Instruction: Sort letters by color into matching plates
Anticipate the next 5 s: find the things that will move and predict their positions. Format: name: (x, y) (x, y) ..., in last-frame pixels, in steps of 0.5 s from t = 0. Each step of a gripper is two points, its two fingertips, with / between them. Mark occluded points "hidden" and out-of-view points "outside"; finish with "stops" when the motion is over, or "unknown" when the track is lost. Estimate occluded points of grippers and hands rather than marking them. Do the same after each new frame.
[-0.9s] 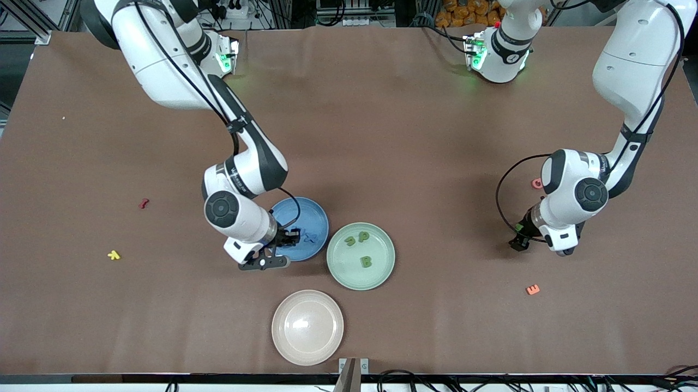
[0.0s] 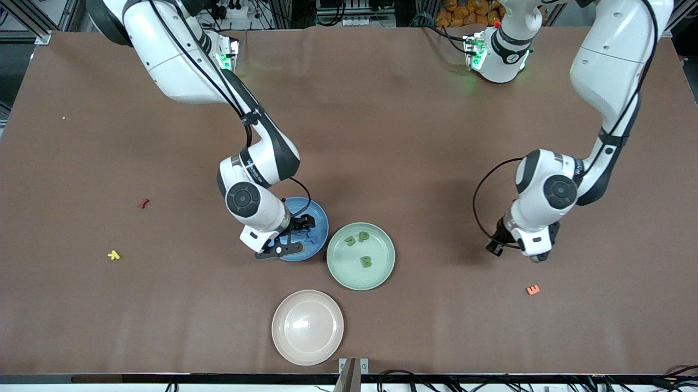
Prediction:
robot's left gripper: (488, 249)/(492, 240) (442, 261)/(445, 251) (384, 254)/(388, 246) (371, 254)/(380, 237) (398, 275)/(410, 252) (472, 289)/(489, 267) (467, 242)/(490, 226) (484, 209)/(507, 192) (490, 201)/(518, 189) (495, 185)/(528, 182) (512, 162)/(550, 163)
robot's right gripper: (281, 233)/(308, 228) (237, 246)/(268, 240) (176, 260)/(207, 255) (111, 265)/(144, 262) (71, 263)/(106, 262) (46, 231)/(81, 236) (13, 183)/(51, 190) (10, 149)/(49, 158) (11, 152)/(51, 162) (16, 153)/(56, 162) (22, 155)/(63, 163)

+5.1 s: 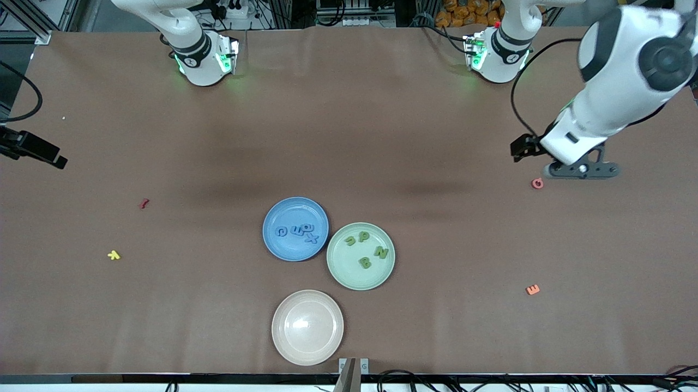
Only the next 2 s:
robot's left gripper: (516, 160)/(554, 160) (568, 149)/(611, 147) stops

